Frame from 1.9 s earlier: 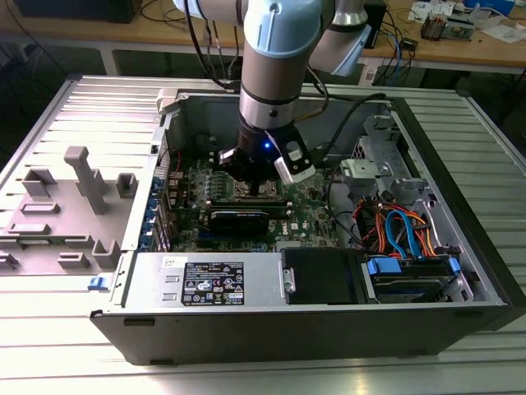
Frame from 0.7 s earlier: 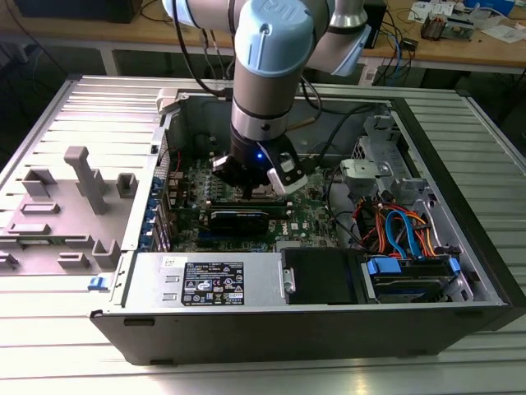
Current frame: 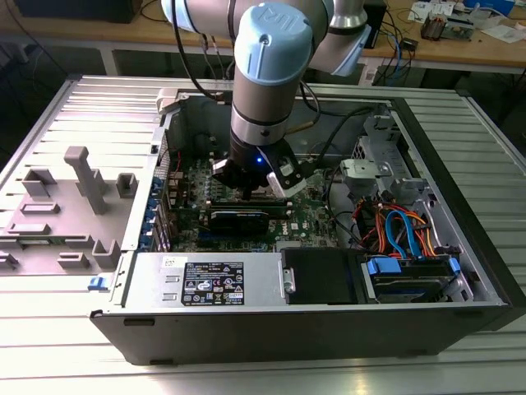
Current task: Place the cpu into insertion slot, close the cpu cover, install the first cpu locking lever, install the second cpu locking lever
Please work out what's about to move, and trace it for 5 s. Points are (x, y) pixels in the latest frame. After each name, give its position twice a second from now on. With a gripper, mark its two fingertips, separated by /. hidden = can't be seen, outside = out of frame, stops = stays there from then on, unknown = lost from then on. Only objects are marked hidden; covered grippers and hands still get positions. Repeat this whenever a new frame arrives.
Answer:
gripper: (247, 196)/(246, 196) (247, 196)/(246, 196) (247, 195)/(246, 195) (247, 195)/(246, 195) (247, 195)/(246, 195) (247, 194)/(246, 194) (243, 195)/(242, 195) (232, 199)/(232, 199) stops

